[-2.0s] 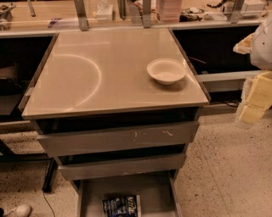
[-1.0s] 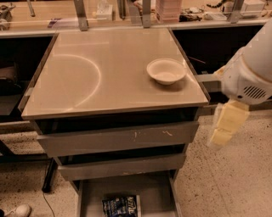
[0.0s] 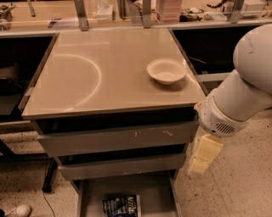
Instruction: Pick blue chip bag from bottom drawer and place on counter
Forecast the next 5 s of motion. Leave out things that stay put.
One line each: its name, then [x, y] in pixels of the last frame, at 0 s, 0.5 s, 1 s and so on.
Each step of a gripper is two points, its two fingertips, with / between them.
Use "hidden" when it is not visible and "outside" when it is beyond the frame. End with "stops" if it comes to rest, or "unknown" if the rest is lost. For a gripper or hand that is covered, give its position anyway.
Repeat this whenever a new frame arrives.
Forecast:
robot gripper with yellow fingers: [194, 174]/[195, 107] [167, 193]/[172, 136] [139, 213]/[150, 166] [135, 215]/[144, 171] [131, 215]/[139, 176] [129, 215]/[135, 181] [130, 215]/[134, 186] [129, 215]/[131, 188] [127, 215]/[129, 189] [126, 215]/[127, 190] [125, 215]/[126, 190]

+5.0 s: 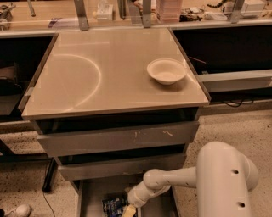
blue chip bag: [122, 210] [122, 210] [122, 210] [122, 211] [121, 212] [121, 214] [120, 214] [120, 215] [124, 208] [127, 200] [129, 193]
robot gripper with yellow fingers: [125, 215]/[126, 190] [126, 215]/[126, 190] [126, 215]/[126, 191] [125, 215]/[125, 194] [124, 215]/[123, 196] [123, 215]/[122, 200] [121, 215]/[122, 203] [120, 215]/[122, 208] [123, 209]/[126, 203] [126, 200]/[129, 196] [127, 194]/[130, 190]

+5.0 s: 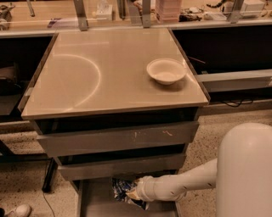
blue chip bag: [129, 193] [132, 197] [136, 200] [138, 203] [140, 199] [140, 192] [136, 174] [136, 165] [133, 146] [122, 126] [112, 113]
robot gripper with yellow fingers: [127, 194]/[130, 190] [130, 198]/[133, 193] [133, 201]/[136, 197] [136, 205]/[139, 200] [137, 201]/[140, 196] [137, 194]/[140, 189] [133, 175]/[136, 170] [133, 168]/[136, 162] [130, 148]/[133, 143] [120, 128]/[123, 123] [110, 116]/[114, 110]

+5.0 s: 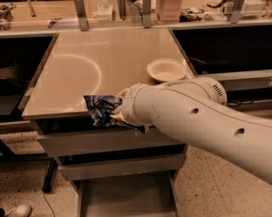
blue chip bag: [112, 113] [110, 99] [105, 88] [102, 82] [102, 82] [102, 82] [104, 84] [103, 90] stops
robot gripper with yellow fingers: [110, 116]/[114, 110] [108, 102]/[111, 96] [104, 91]/[107, 85] [101, 84]/[104, 78] [101, 84]/[104, 78] [101, 84]/[105, 78] [100, 91]/[108, 67] [98, 104]/[115, 52] [98, 104]/[114, 52] [100, 91]/[112, 37] [99, 56]/[104, 5]

